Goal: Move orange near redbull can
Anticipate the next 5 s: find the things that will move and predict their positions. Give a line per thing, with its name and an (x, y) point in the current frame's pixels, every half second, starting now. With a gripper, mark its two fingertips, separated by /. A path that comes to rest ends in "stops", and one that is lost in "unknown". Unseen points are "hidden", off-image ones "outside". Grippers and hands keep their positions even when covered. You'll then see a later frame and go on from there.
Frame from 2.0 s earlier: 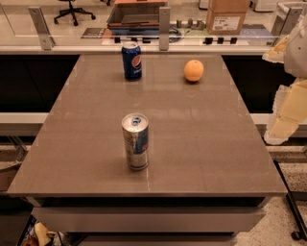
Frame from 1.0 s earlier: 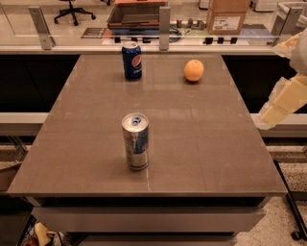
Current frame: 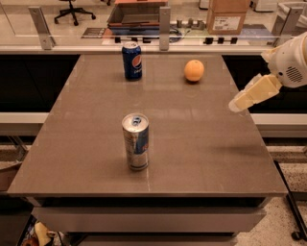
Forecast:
white gripper with cream fingers: (232, 107)/(262, 55) (222, 101)/(256, 57) (222, 99)/(257, 57) (212, 90)/(246, 57) (203, 85)/(236, 57) (195, 83)/(228, 59) (190, 83)/(222, 60) (188, 81)/(219, 58) (186, 79)/(215, 56) (181, 80)/(209, 56) (179, 78)/(202, 59)

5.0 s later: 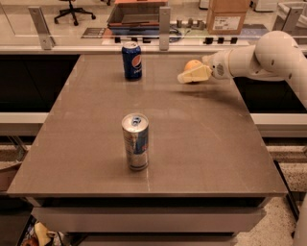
orange: (194, 71) (189, 72) (188, 72) (189, 72) (191, 72) (198, 70) (200, 71) (204, 80) (208, 89) (204, 100) (196, 111)
white gripper with cream fingers: (179, 78)/(202, 59) (180, 75)/(191, 64) (180, 74)/(190, 64) (180, 74)/(191, 64) (184, 74)/(194, 63) (190, 72)/(200, 60) (193, 74)/(202, 61) (198, 83)/(205, 68) (201, 94)/(207, 77) (197, 107)/(203, 88) (189, 118)/(194, 98)

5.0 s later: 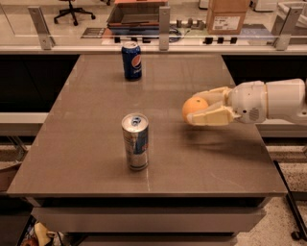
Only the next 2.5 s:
orange: (196, 111) (186, 121) (180, 131) (176, 138) stops
white gripper with cream fingers: (189, 118)/(194, 98) (179, 129)/(185, 107) (172, 140)/(179, 116) (168, 147)/(175, 123) stops

